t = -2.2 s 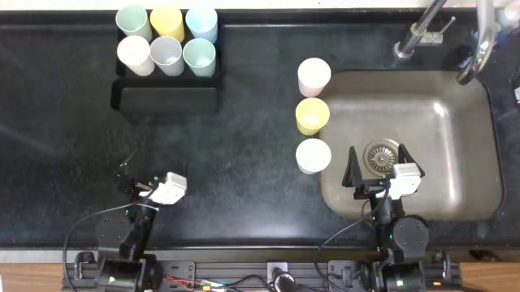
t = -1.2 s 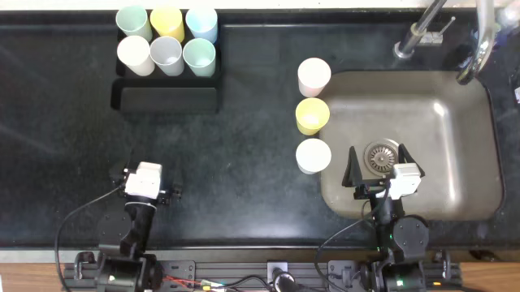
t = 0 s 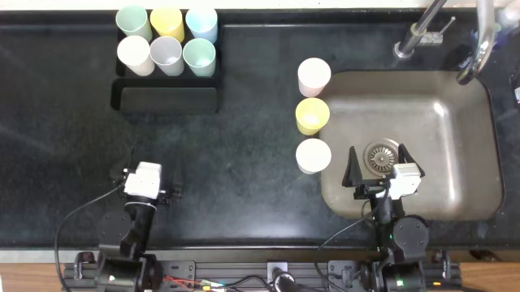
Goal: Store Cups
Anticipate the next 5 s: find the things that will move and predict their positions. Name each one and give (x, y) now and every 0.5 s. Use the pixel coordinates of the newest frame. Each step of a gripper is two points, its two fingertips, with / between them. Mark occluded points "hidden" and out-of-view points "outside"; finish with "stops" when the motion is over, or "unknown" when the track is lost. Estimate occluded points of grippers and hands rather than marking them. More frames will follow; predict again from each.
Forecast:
pink cup: (314, 77) (314, 77) (314, 77) (314, 77) (314, 77) (314, 77) (314, 77) (313, 77) (312, 78) (306, 72) (295, 62)
robot's left gripper: (134, 149)/(177, 157) (112, 135)/(160, 139) (114, 9)/(169, 23) (256, 22)/(296, 31) (268, 44)/(306, 48) (269, 54)/(304, 55) (271, 47)/(306, 48) (278, 63)/(312, 65) (282, 69)/(309, 71) (292, 74)/(306, 76) (296, 78)/(296, 78)

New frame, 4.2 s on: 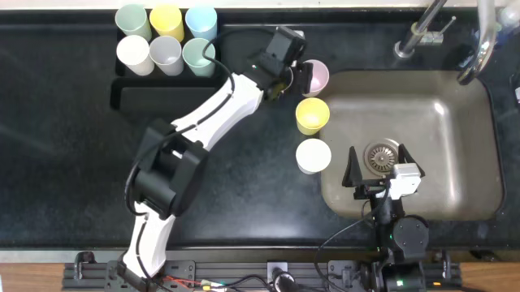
pink cup: (312, 78) (302, 68) (291, 59) (263, 61) (202, 65) (152, 59) (134, 72) (116, 85) (115, 87) (118, 86) (120, 86)
robot's left gripper: (287, 74)/(310, 76) (297, 75)/(301, 75) (286, 75)/(286, 75) (246, 66)/(246, 66) (185, 69)/(185, 69) (98, 63)/(99, 62) (62, 66)/(63, 66) (95, 90)/(96, 90) (92, 96)/(93, 96) (103, 93)/(104, 93) (108, 92)/(109, 92)

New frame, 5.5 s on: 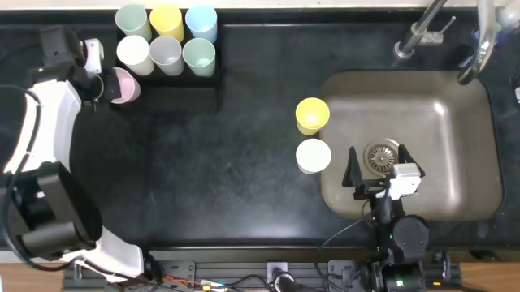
yellow cup: (312, 116) (312, 116) (312, 116) (312, 116) (312, 116) (312, 116) (312, 116) (312, 116) (280, 103) (248, 89) (216, 76)
robot's left gripper: (108, 90)/(109, 90) (109, 93)/(113, 93) (108, 98)/(116, 96) (87, 79)/(108, 75) (189, 48)/(225, 46) (282, 100)/(318, 104) (281, 110)/(313, 113) (282, 112)/(305, 113) (297, 110)/(301, 110) (288, 109)/(289, 109) (203, 83)/(203, 83)

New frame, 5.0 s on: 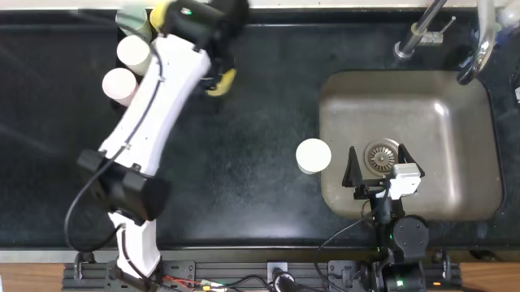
yellow cup: (216, 76) (175, 72) (149, 75) (150, 75) (152, 75) (154, 83) (158, 90) stops
robot's left gripper: (203, 83)/(203, 83) (168, 84)/(168, 84) (147, 89)/(147, 89) (148, 91)/(148, 90) (148, 93)/(148, 93) (153, 99)/(153, 99) (157, 106)/(157, 106) (157, 108)/(157, 104) (154, 106)/(155, 98) (135, 76)/(141, 43) outside

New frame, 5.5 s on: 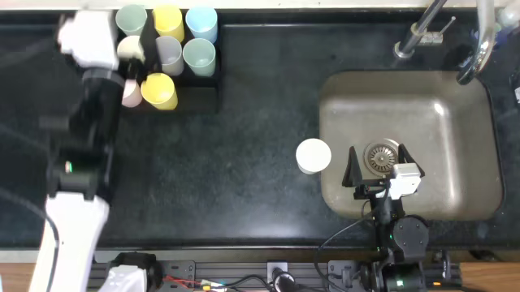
robot's left gripper: (89, 15)/(148, 21) (111, 92)/(162, 99) (119, 129)/(166, 135) (117, 144)/(163, 147) (124, 147)/(168, 151) stops
robot's right gripper: (355, 149)/(401, 147) (355, 149)/(401, 147) (355, 149)/(401, 147) (355, 149)/(401, 146) (355, 149)/(401, 146) (355, 149)/(401, 146) (355, 149)/(401, 146) (355, 149)/(401, 146) (360, 135)/(409, 132) (344, 135)/(390, 124) (317, 156)/(356, 147)

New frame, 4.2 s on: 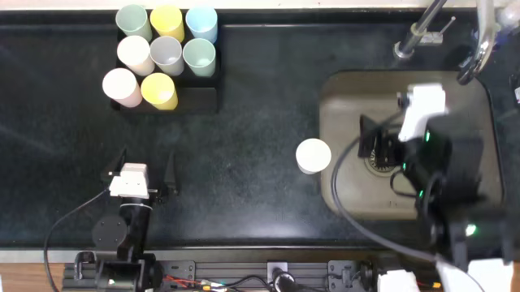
white cup: (313, 156) (313, 156) (313, 156) (315, 158) (313, 149) (290, 101) (217, 78) (199, 86) (201, 86) stops
robot's right gripper: (366, 122)/(419, 115) (332, 146)/(374, 137) (318, 158)/(357, 149) (325, 163)/(354, 157) (333, 163)/(334, 163) (313, 93)/(314, 93) (236, 81)/(236, 81) (215, 82)/(216, 82) (219, 87)/(220, 87) (221, 88)/(222, 88) (221, 90)/(224, 90)

